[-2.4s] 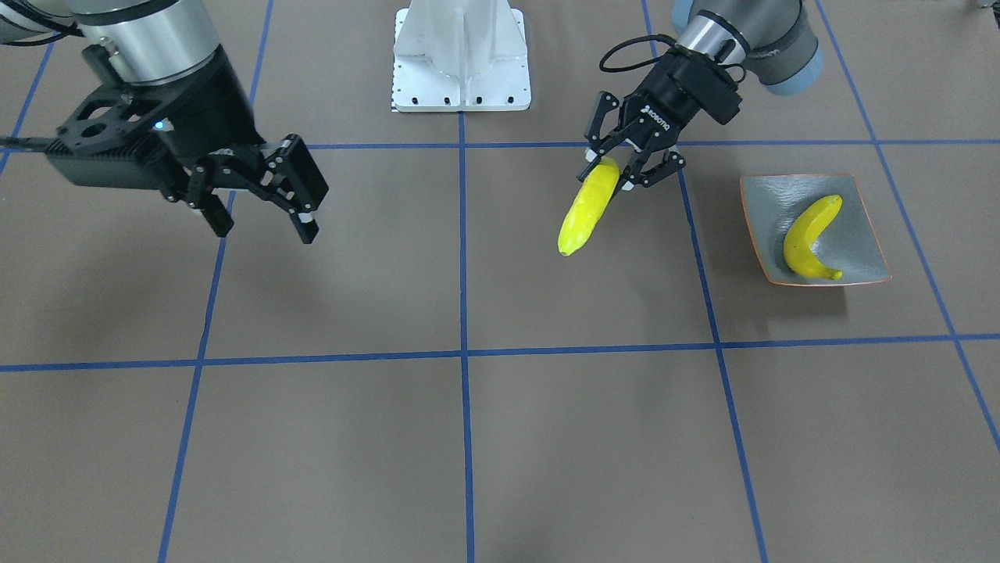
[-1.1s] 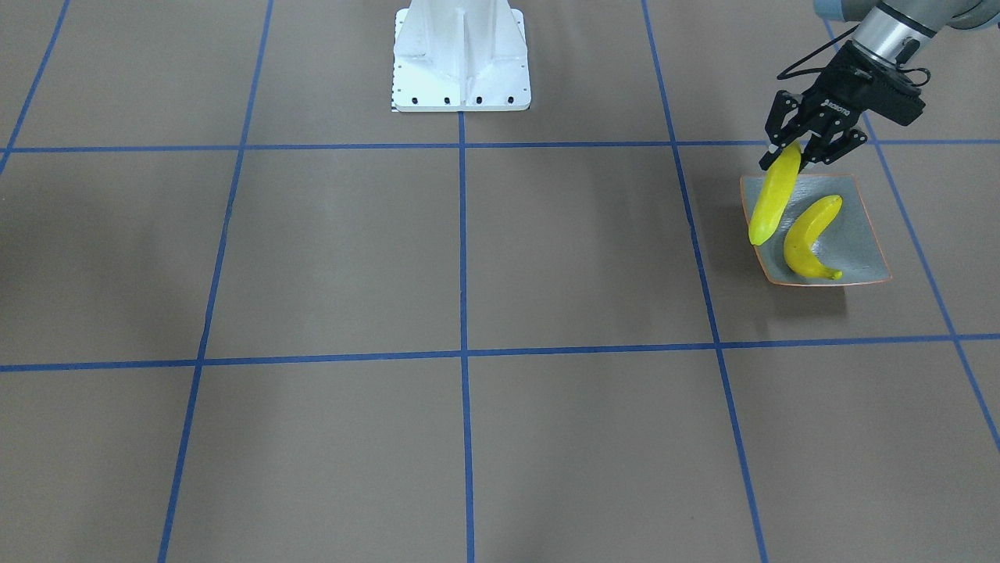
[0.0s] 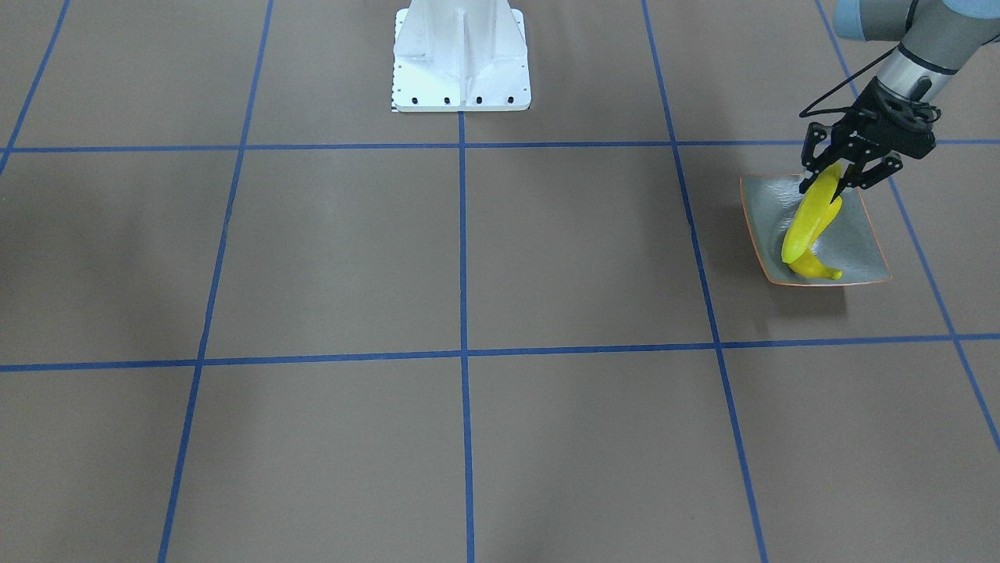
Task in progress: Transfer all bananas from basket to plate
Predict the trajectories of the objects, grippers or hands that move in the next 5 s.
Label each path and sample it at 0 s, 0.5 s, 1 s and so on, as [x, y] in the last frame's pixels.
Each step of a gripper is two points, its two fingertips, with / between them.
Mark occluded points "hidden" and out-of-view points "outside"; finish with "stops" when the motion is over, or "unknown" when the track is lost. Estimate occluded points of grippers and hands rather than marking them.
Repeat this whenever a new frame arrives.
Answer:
slender yellow banana: [811, 216] [809, 221] [807, 225] [793, 219] [782, 215] [789, 219] stops
robot's left gripper: [825, 201]/[802, 191] [829, 210]/[804, 200] [839, 215]/[807, 203] [841, 218]/[801, 202] [843, 213]/[791, 190] [847, 210]/[795, 184] stops

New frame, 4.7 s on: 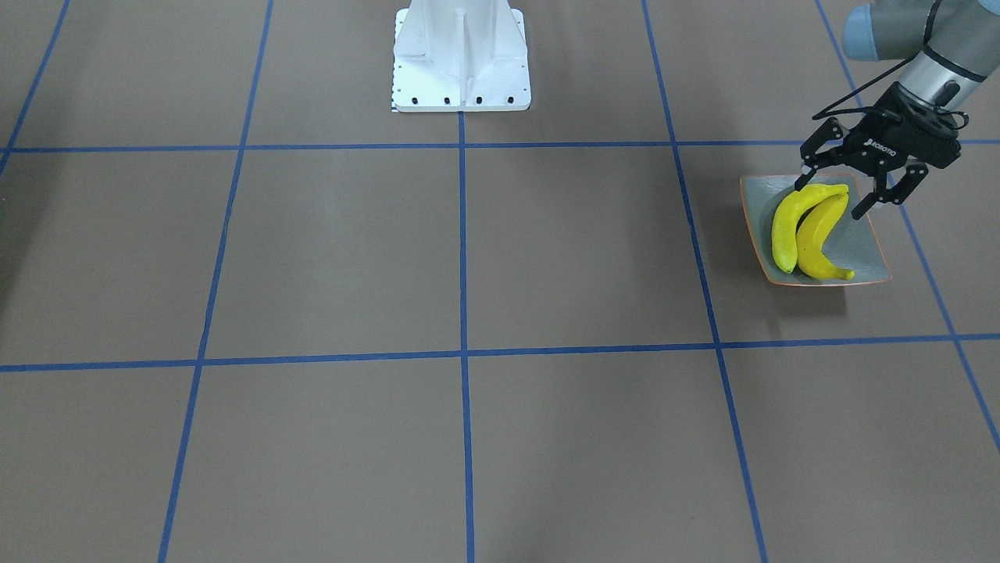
robot's left gripper: [851, 216]/[798, 190] [851, 216]/[798, 190] [852, 216]/[799, 190] [852, 216]/[799, 190] [851, 217]/[798, 191] [851, 218]/[797, 191] [851, 218]/[798, 192] [851, 219]/[798, 192] [851, 219]/[797, 193] [834, 225]/[781, 199] [781, 235]/[730, 205]
robot's right gripper: outside outside outside outside outside outside outside outside outside outside [181, 337]/[154, 334]

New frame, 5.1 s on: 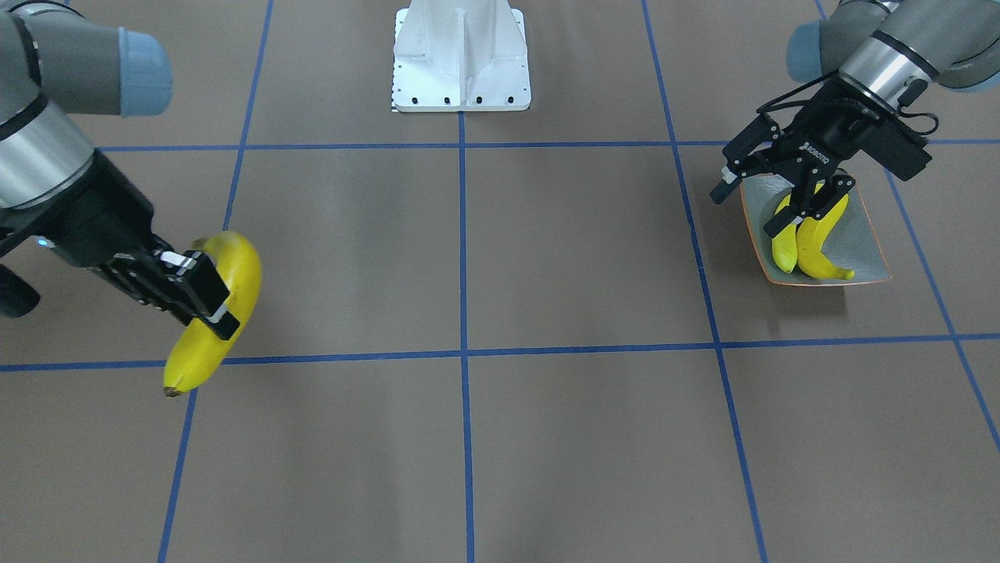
dark-tipped yellow banana: [217, 310] [341, 273] [461, 237] [508, 196] [525, 179] [528, 173] [539, 170] [588, 173] [637, 176] [694, 184] [755, 194]
robot's left gripper: [767, 233]/[717, 202] [681, 206]/[634, 165] [590, 169]/[545, 120] [564, 152]/[521, 97] [553, 147]/[519, 102] [539, 136]/[521, 112] [542, 138]/[523, 114] [562, 151]/[544, 130] [631, 156]/[614, 139] [713, 153]/[696, 140] [788, 168]/[771, 156]
robot's right gripper: [224, 333]/[198, 328] [379, 302]/[356, 296] [477, 249]/[451, 247] [533, 202]/[506, 207] [547, 168]/[521, 174] [550, 166]/[523, 173] [553, 149]/[492, 172] [473, 187]/[406, 207] [299, 272]/[222, 280] [94, 304]/[6, 319] outside

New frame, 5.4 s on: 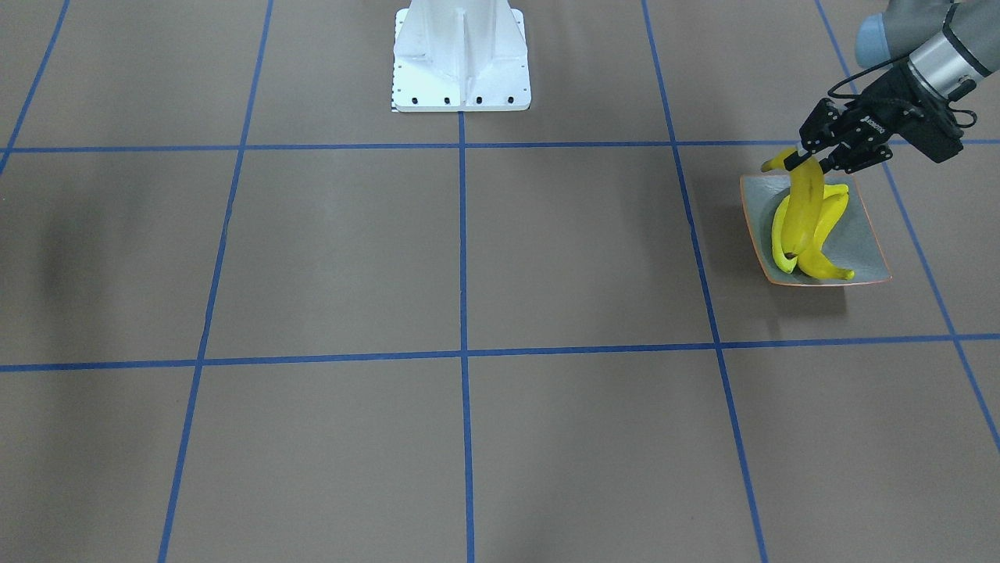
dark-tipped yellow banana: [803, 202] [804, 206] [792, 205] [787, 206] [797, 211] [802, 216] [797, 219] [791, 218] [785, 216] stops
robot's left gripper: [803, 179]/[786, 167] [806, 181]/[788, 171] [808, 185]/[789, 173] [794, 184]/[777, 170] [816, 191]/[798, 178] [822, 195]/[804, 181] [828, 200]/[799, 179] [839, 203]/[797, 173] [846, 205]/[804, 173] [853, 213]/[809, 182] [855, 215]/[811, 183]

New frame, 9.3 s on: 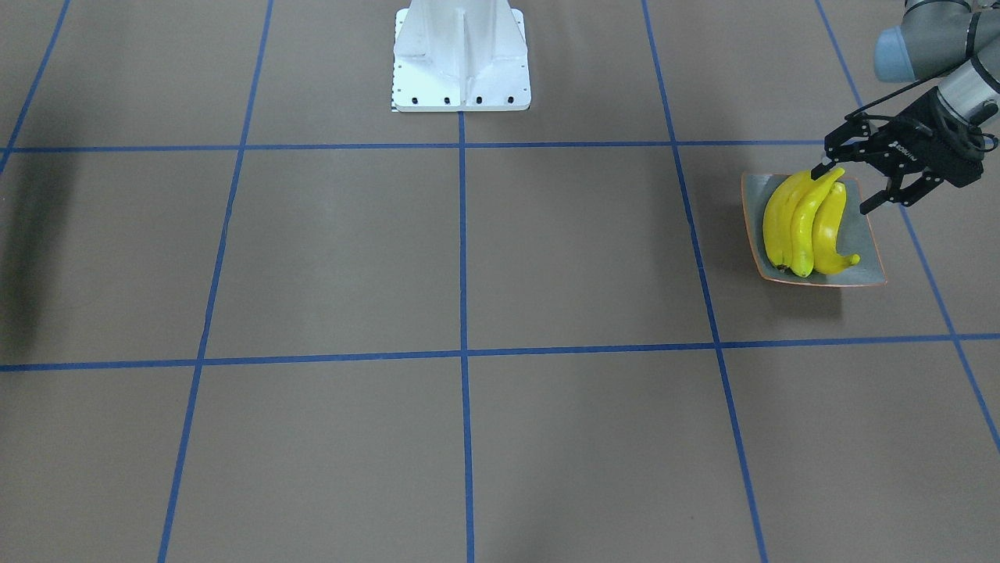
dark-tipped yellow banana: hidden hidden [327, 325] [366, 311] [444, 283] [491, 253] [508, 233] [515, 228] [522, 222] stops
robot's left gripper: [858, 210]/[813, 178] [846, 215]/[800, 183] [805, 227]/[760, 197] [748, 221]/[707, 198] [646, 226]/[608, 220] [606, 242]/[569, 247] [587, 251]/[549, 260] [564, 247]/[524, 254] [547, 245]/[516, 250] [538, 247]/[519, 249] [539, 248]/[521, 250]
robot's right gripper: outside outside [215, 288]/[184, 312] [366, 277]/[341, 297] [439, 251]/[415, 265] [467, 227]/[446, 237] [487, 205]/[467, 214] [496, 201]/[476, 210] [497, 201]/[477, 210] [498, 199]/[477, 208] [506, 184]/[466, 201]

